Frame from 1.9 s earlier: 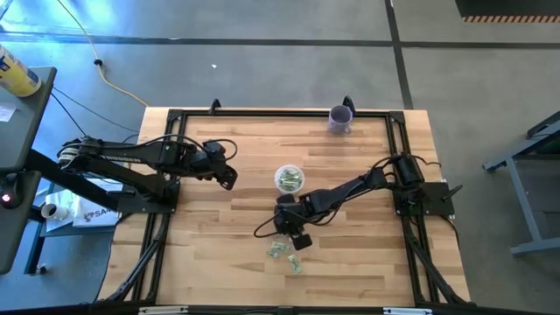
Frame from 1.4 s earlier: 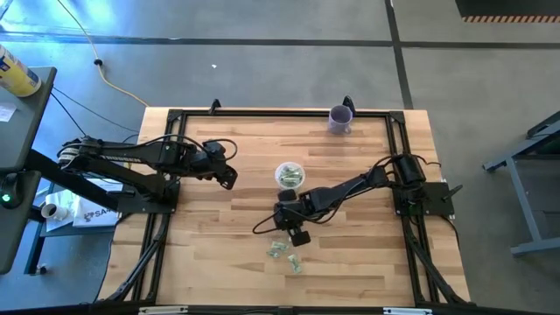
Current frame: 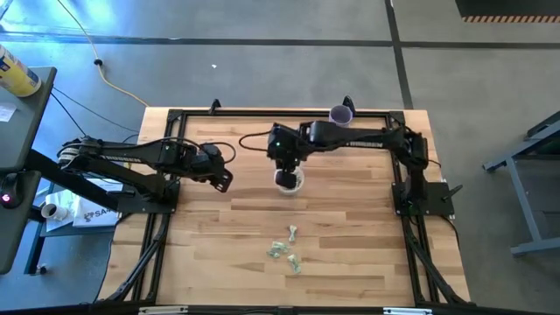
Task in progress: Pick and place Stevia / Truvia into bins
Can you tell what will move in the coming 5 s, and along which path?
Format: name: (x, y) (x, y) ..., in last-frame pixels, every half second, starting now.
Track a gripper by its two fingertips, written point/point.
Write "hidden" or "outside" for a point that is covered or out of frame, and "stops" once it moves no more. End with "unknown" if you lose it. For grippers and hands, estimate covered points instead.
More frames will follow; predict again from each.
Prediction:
robot's right gripper: (278, 169)/(278, 169) (285, 192)/(285, 192) (283, 167)/(283, 167) (280, 174)/(280, 174) (282, 178)/(282, 178) (284, 174)/(287, 165) (288, 173)/(289, 171) (286, 173)/(287, 171) (291, 182)/(292, 179) (298, 198)/(297, 193) (300, 236)/(292, 228)

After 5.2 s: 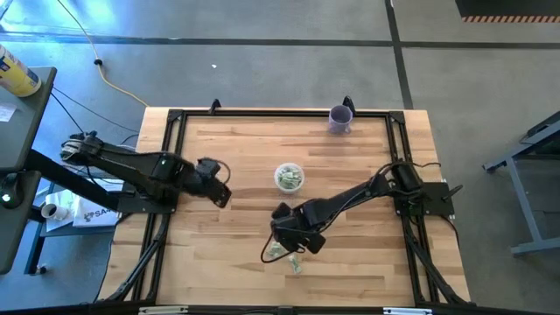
robot's left gripper: (219, 186)/(226, 190) (215, 202)/(222, 206) (216, 201)/(223, 205) (219, 206)/(227, 210) (220, 205)/(227, 209) (221, 203)/(228, 207) stops
robot's right gripper: (297, 237)/(287, 228) (296, 234)/(292, 230) (294, 207)/(294, 206) (293, 177)/(294, 170) (281, 177)/(281, 167) (267, 170)/(268, 166) (280, 170)/(280, 168) (273, 169)/(274, 166) (276, 170)/(276, 169) (283, 177)/(283, 174) (301, 233)/(299, 225)

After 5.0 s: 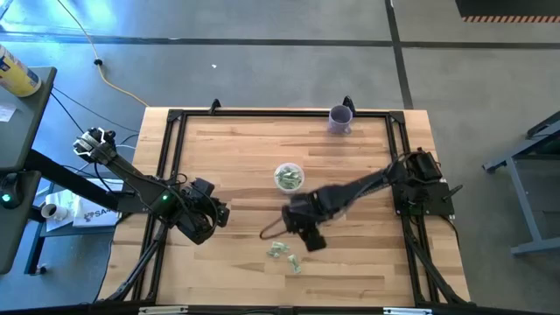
green sweetener packet: (280, 247) (280, 247) hidden hidden hidden hidden hidden hidden (290, 174) stops
robot's left gripper: (219, 199)/(227, 203) (219, 203)/(227, 208) (219, 205)/(226, 209) (218, 204)/(225, 209) (218, 204)/(226, 209) (219, 202)/(226, 207) (220, 201)/(227, 205) (220, 201)/(228, 205) (234, 210)/(241, 214) (244, 228)/(250, 233) (243, 228)/(250, 233)
robot's right gripper: (301, 233)/(299, 225) (283, 252)/(282, 238) (282, 249)/(282, 237) (282, 236)/(282, 235) (284, 176)/(284, 176) (292, 175)/(292, 174) (298, 173)/(299, 163) (297, 177)/(298, 163) (307, 223)/(304, 208) (299, 256)/(302, 243) (294, 268)/(299, 256)

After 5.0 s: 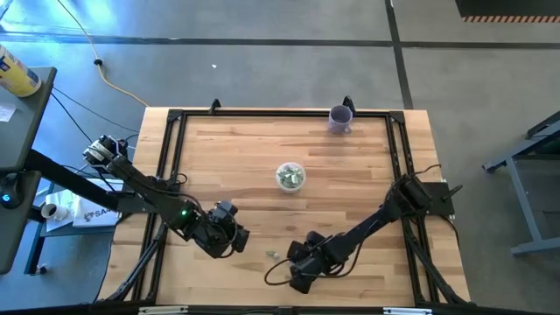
green sweetener packet: hidden hidden (299, 230) hidden hidden hidden hidden hidden hidden (287, 176) hidden
robot's left gripper: (243, 228)/(250, 233) (244, 228)/(250, 232) (244, 228)/(250, 232) (244, 226)/(250, 231) (248, 229)/(254, 233) (251, 227)/(256, 231) (251, 226)/(257, 231) (250, 226)/(256, 231) (248, 219)/(254, 224) (240, 211)/(246, 215) (240, 208)/(246, 212)
robot's right gripper: (294, 268)/(299, 256) (291, 248)/(297, 236) (302, 228)/(303, 215) (302, 244)/(294, 232) (299, 238)/(291, 228) (305, 236)/(297, 227) (299, 229)/(297, 226) (299, 223)/(298, 223) (300, 176)/(300, 176) (295, 172)/(295, 172) (293, 178)/(293, 174)

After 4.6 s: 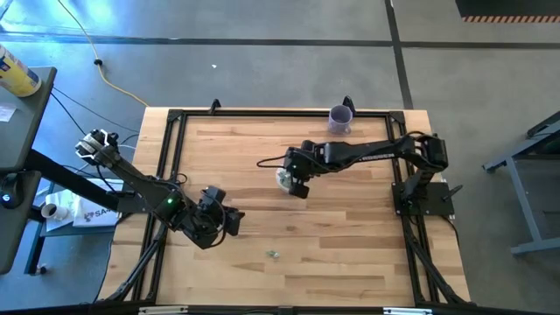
green sweetener packet: (273, 254) (273, 254) (273, 254) (273, 254) hidden hidden hidden hidden hidden (294, 179) (294, 179)
robot's left gripper: (239, 210)/(246, 214) (241, 209)/(247, 212) (243, 213)/(249, 218) (242, 219)/(246, 225) (241, 218)/(246, 225) (242, 218)/(247, 225) (243, 213)/(248, 219) (243, 212)/(248, 219) (243, 209)/(249, 215) (245, 205)/(251, 211) (252, 212)/(255, 220)
robot's right gripper: (294, 172)/(294, 172) (293, 179)/(294, 173) (286, 239)/(283, 227) (272, 260)/(271, 249) (270, 245)/(270, 241) (276, 202)/(276, 202) (290, 166)/(290, 166) (287, 174)/(287, 174) (290, 172)/(290, 167) (290, 168)/(292, 158) (316, 179)/(316, 169)

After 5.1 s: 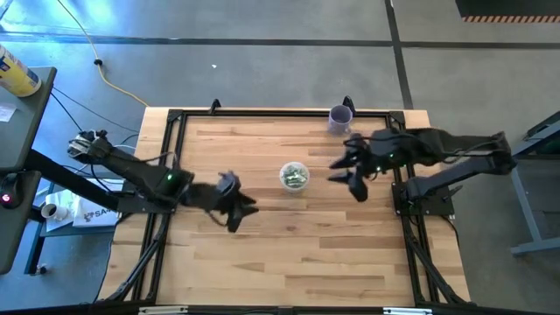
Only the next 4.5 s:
robot's left gripper: (256, 205)/(258, 213) (248, 167)/(249, 174) (227, 164)/(228, 170) (214, 171)/(213, 177) (216, 173)/(215, 179) (218, 175)/(220, 180) (216, 167)/(219, 173) stops
robot's right gripper: (326, 178)/(327, 168) (343, 148)/(345, 142) (347, 154)/(348, 149) (355, 145)/(353, 139) (357, 149)/(355, 142) (352, 152)/(351, 145) (346, 156)/(347, 151) stops

